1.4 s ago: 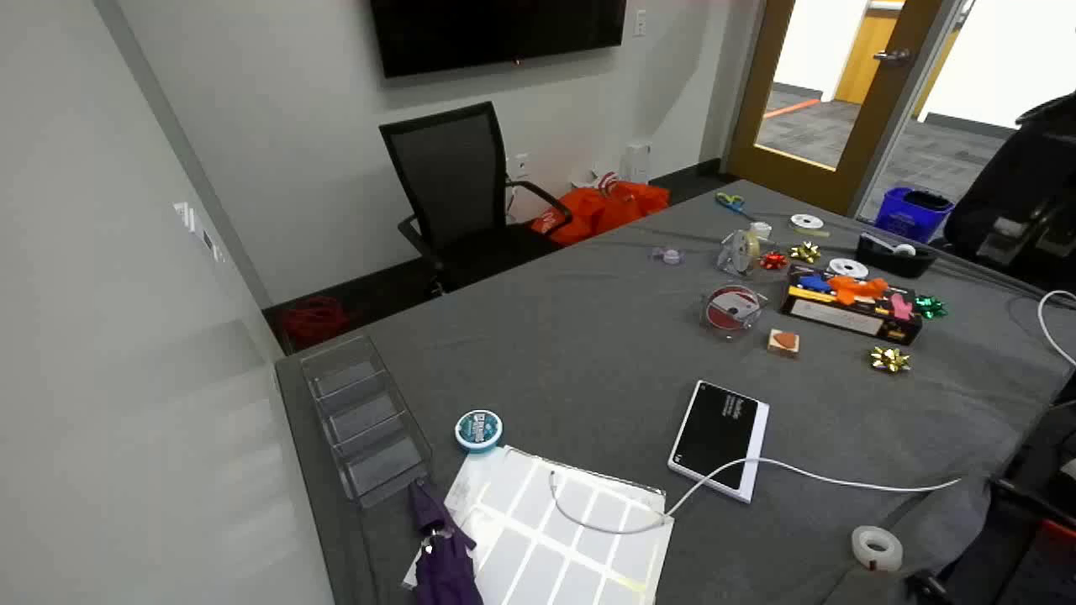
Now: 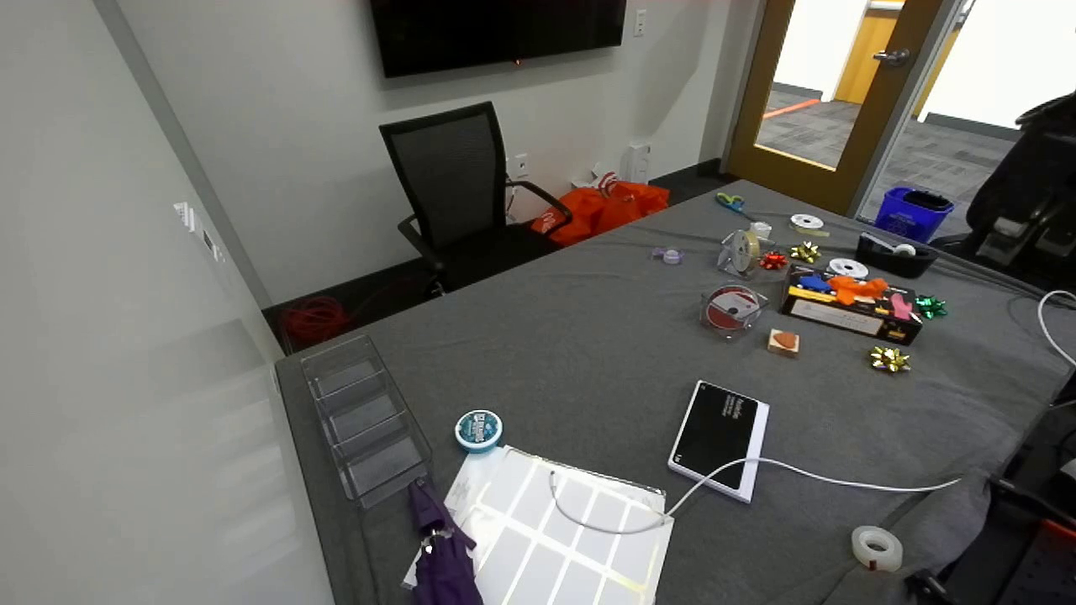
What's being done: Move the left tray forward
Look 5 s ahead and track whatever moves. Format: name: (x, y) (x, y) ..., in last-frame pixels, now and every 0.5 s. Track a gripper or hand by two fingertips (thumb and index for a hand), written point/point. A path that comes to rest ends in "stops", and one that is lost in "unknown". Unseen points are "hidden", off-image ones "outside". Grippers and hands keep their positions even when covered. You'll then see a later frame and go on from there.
human hand: outside outside outside (1040, 206)/(1055, 219) (1045, 189)/(1058, 204) (1063, 170)/(1073, 185) outside outside outside outside outside
gripper: (1046, 245)/(994, 254) (1038, 245)/(984, 250) (971, 243)/(902, 233) (884, 210)/(814, 185) (841, 201)/(777, 175) stops

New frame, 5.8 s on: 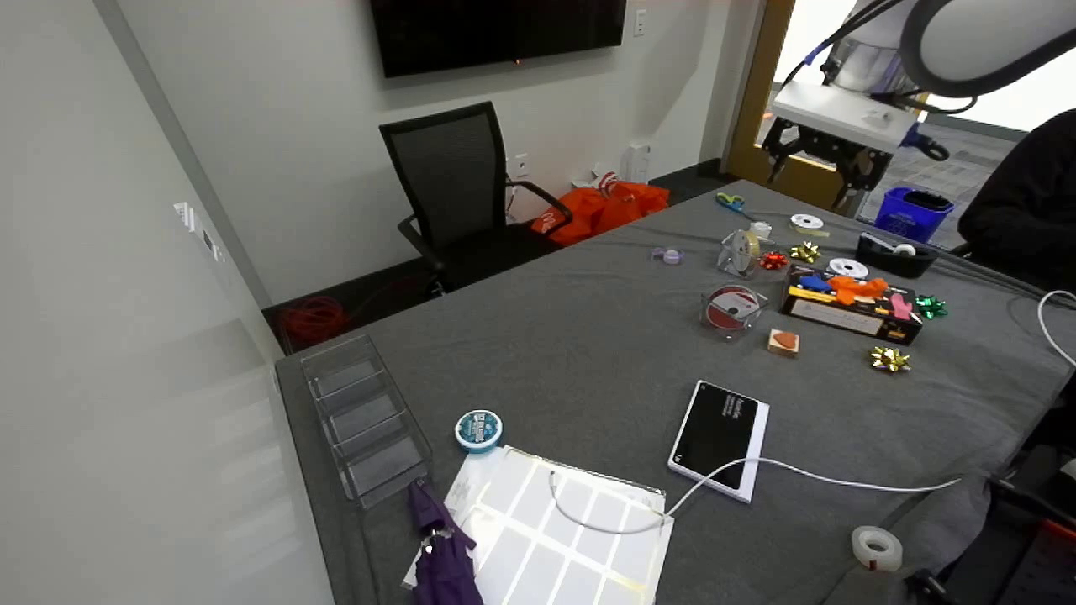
human hand: outside outside (1066, 244)/(1073, 254) (1068, 190)/(1073, 205) outside outside outside outside outside outside outside
gripper: (833, 200)/(775, 177) (801, 244)/(747, 224) (768, 245)/(719, 225) (758, 243)/(710, 222) (759, 243)/(711, 223) (767, 264)/(723, 244) (764, 291)/(723, 270) (775, 273)/(736, 252) (794, 276)/(753, 257) (806, 305)/(761, 289) (802, 329)/(755, 313)

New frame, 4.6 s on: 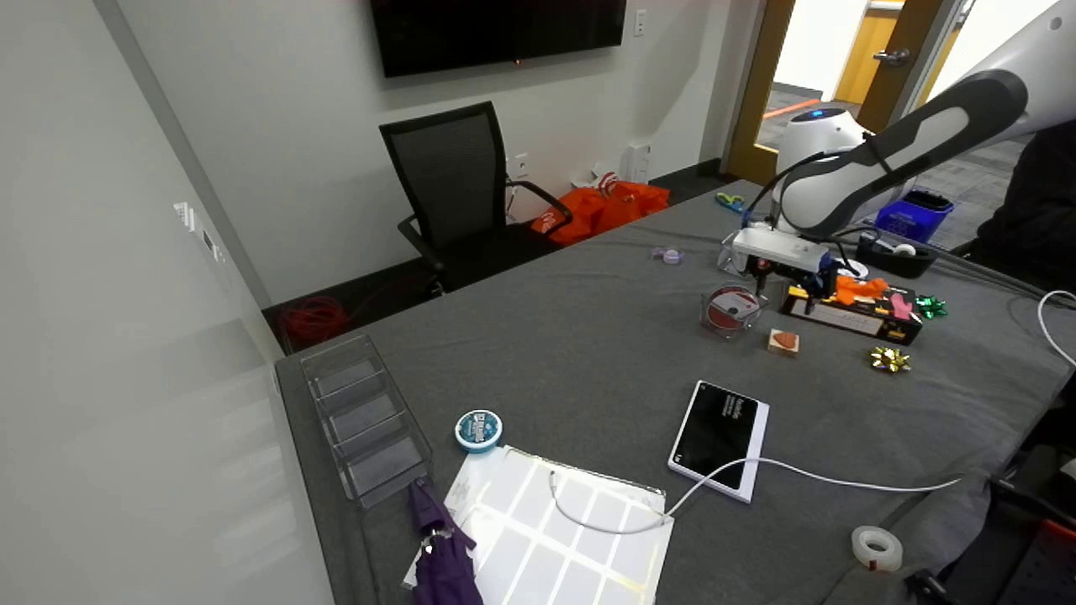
gripper: (807, 310)/(762, 294) (797, 333)/(750, 317) (777, 338)/(732, 319) (765, 332)/(724, 310) (760, 325)/(722, 301) (764, 308)/(727, 283) (770, 293)/(733, 269) (774, 297)/(733, 276) (777, 302)/(732, 285) (767, 286)/(727, 263) (754, 305)/(719, 279)

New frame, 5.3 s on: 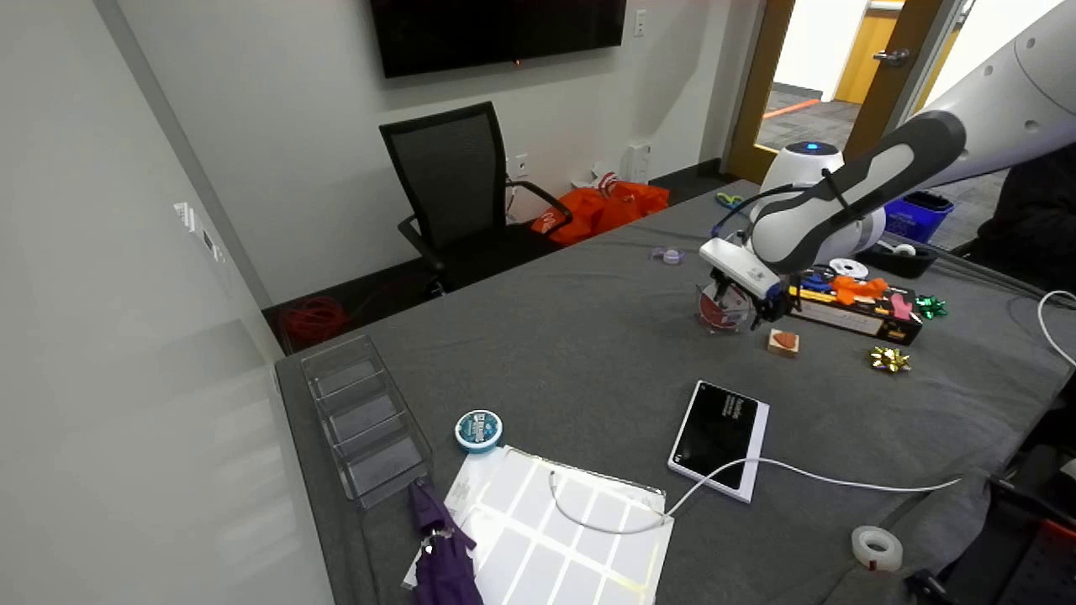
clear dispenser with red ribbon spool: (725, 308) (726, 306) (723, 305) (717, 303) (722, 300) (753, 305) (786, 322) (803, 327) (820, 330) (826, 331) (832, 332)
gripper: (754, 325)/(720, 299) (755, 323)/(727, 301) (745, 315)/(735, 307) (741, 311)/(740, 310) (741, 304)/(740, 303) (782, 307)/(781, 306) (820, 327)/(818, 326) (836, 328)/(833, 327) (860, 334)/(858, 333) stops

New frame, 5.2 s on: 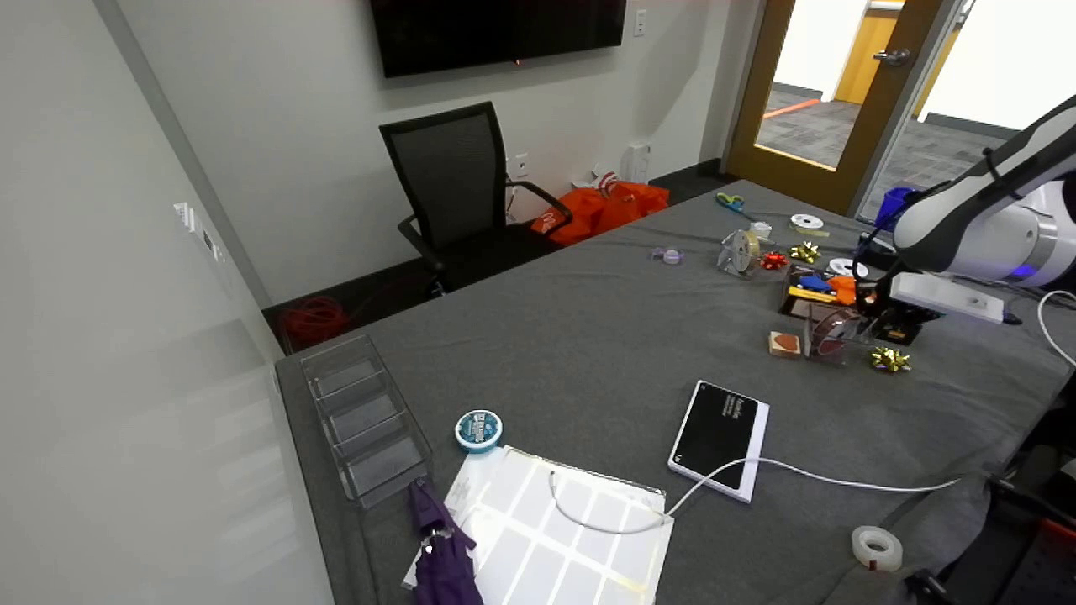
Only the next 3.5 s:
gripper: (872, 332)/(862, 329) (875, 331)/(859, 326) (876, 331)/(854, 324) (883, 322)/(836, 306) (903, 319)/(852, 305) (928, 318)/(871, 306) (918, 319)/(856, 304) (908, 312)/(847, 294)

